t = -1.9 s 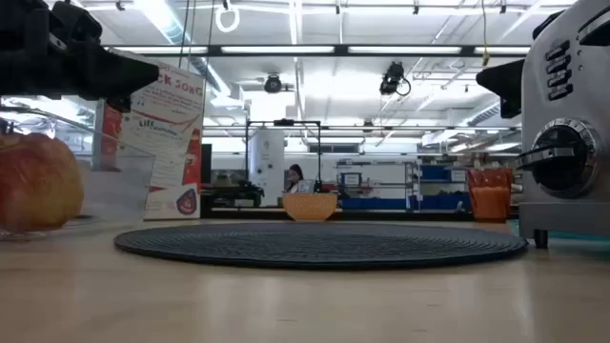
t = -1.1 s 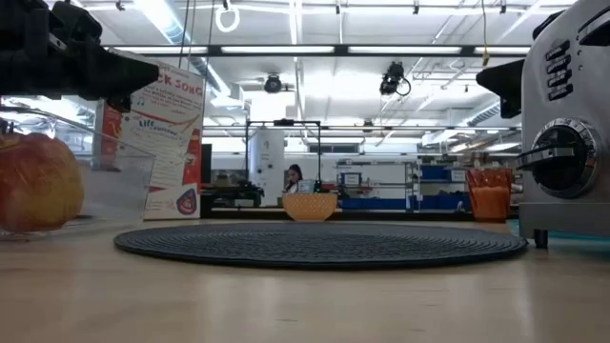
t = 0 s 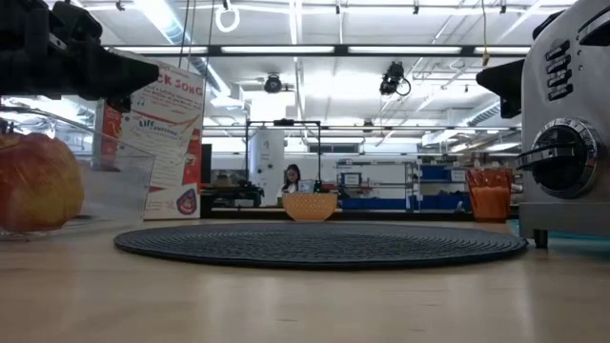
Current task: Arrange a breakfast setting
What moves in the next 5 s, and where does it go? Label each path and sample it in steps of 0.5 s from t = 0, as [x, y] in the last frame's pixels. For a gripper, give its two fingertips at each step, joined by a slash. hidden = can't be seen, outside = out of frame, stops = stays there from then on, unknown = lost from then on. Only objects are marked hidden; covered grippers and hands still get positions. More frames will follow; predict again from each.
robot's left gripper: [162, 76]/[159, 73] [161, 52]/[158, 46] [187, 55]/[186, 50] [229, 41]/[231, 35] [244, 48]/[244, 47] outside outside [314, 44]/[315, 42] [327, 124]/[336, 118] [314, 170]/[325, 168] [311, 183]/[316, 184]
robot's right gripper: [476, 77]/[473, 79] [476, 77]/[473, 79] [476, 77]/[473, 79] [476, 77]/[473, 79] [476, 77]/[473, 79] [476, 77]/[473, 79] [474, 73]/[472, 75] outside/[494, 1] [451, 12]/[451, 20] [402, 14]/[407, 35] [380, 26]/[387, 46]

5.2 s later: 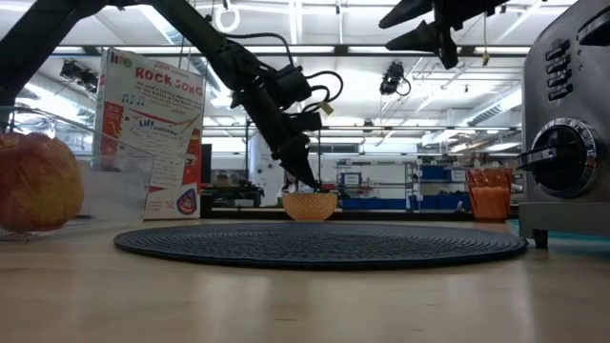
orange patterned bowl: [310, 207] [309, 207] [309, 207] [314, 190] [312, 129] [306, 128] [322, 183] [319, 193] [318, 196] [317, 204] [317, 204]
robot's left gripper: [312, 182]/[315, 184] [307, 194]/[310, 197] [308, 203]/[308, 206] [317, 192]/[317, 193] [316, 125]/[316, 125] [324, 127]/[326, 126] [332, 185]/[333, 186] [331, 195]/[332, 195] [331, 196]/[332, 196] [332, 175]/[336, 174] [303, 26]/[306, 11]
robot's right gripper: [377, 29]/[384, 49] [368, 33]/[375, 53] [366, 23]/[372, 44] [378, 2]/[381, 24] [411, 13]/[414, 32] [407, 6]/[404, 29] outside/[401, 10] outside outside outside outside

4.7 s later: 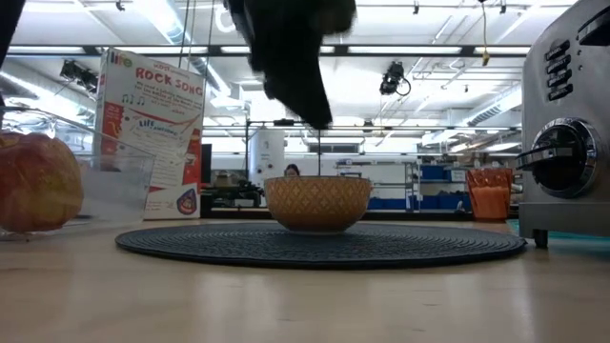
Life cereal box: [150, 137] [150, 137] [150, 137] [150, 137] [150, 137] [157, 129] [194, 91] [231, 52] [266, 19] [289, 11] [296, 9]
robot's left gripper: [324, 130]/[327, 123] outside [193, 3]/outside [169, 54]/[182, 53] [168, 78]/[180, 77] [172, 95]/[174, 95] [200, 63]/[200, 63] outside outside outside outside
robot's right gripper: outside outside outside outside/[357, 3] outside/[347, 21] [343, 6]/[346, 35] [357, 12]/[363, 33] [380, 36]/[385, 62] [371, 19]/[372, 48] outside/[355, 19] outside/[343, 2]

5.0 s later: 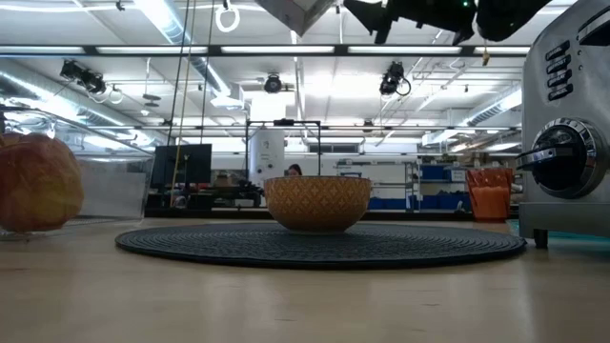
Life cereal box: [296, 9] [311, 7] [327, 5] [340, 4] [343, 3] [343, 4] [340, 5] [335, 6] [332, 5] [333, 5] [337, 7]
robot's right gripper: outside/[343, 2] outside outside outside outside outside outside outside outside stops

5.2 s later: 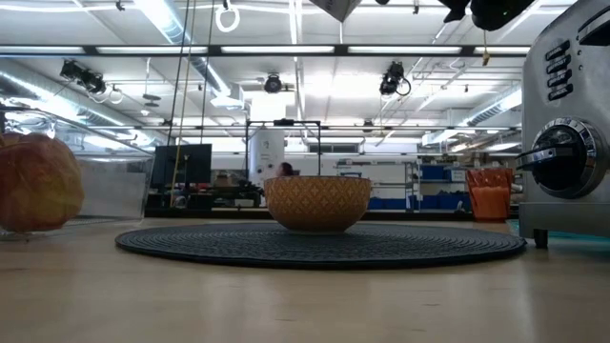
Life cereal box: [337, 7] [338, 7] [362, 8] [377, 26] [391, 44] [404, 54] [414, 50] [423, 46] [426, 45] stops
robot's left gripper: outside outside outside outside outside outside [265, 11]/outside [267, 2]/outside outside [243, 59]/[250, 45] [236, 77]/[244, 64]
robot's right gripper: outside outside outside outside/[401, 1] [455, 16]/[439, 38] [476, 19]/[457, 39] outside/[474, 23] [507, 4]/[483, 31] [488, 29]/[470, 51] [495, 10]/[475, 33] outside/[475, 26]

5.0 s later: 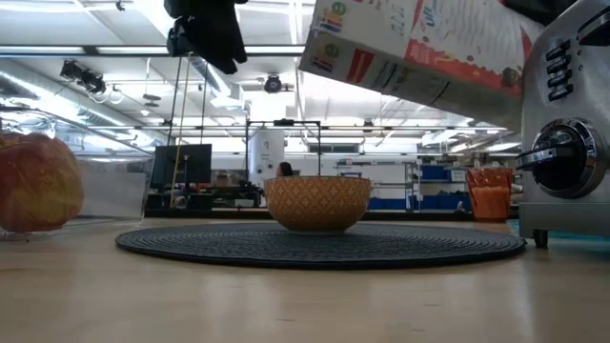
Life cereal box: [429, 43] [430, 51] [431, 60] [430, 65] [427, 73] [422, 82] [417, 85] [415, 88] [417, 86] [420, 82] [421, 80]
robot's left gripper: [236, 77]/[244, 64] [236, 70]/[244, 55] [236, 70]/[244, 56] [241, 63]/[249, 49] [241, 64]/[249, 50] [245, 69]/[254, 57] [251, 68]/[260, 56] [250, 70]/[258, 59] [250, 70]/[259, 58] [254, 70]/[263, 59] [256, 69]/[266, 57]
robot's right gripper: outside/[475, 26] [487, 17]/[468, 43] [481, 18]/[465, 44] [483, 21]/[465, 47] [476, 31]/[459, 56] [467, 29]/[451, 53] [460, 32]/[444, 55] [459, 23]/[442, 47] [465, 32]/[449, 53] [468, 25]/[452, 45] [473, 26]/[457, 48]

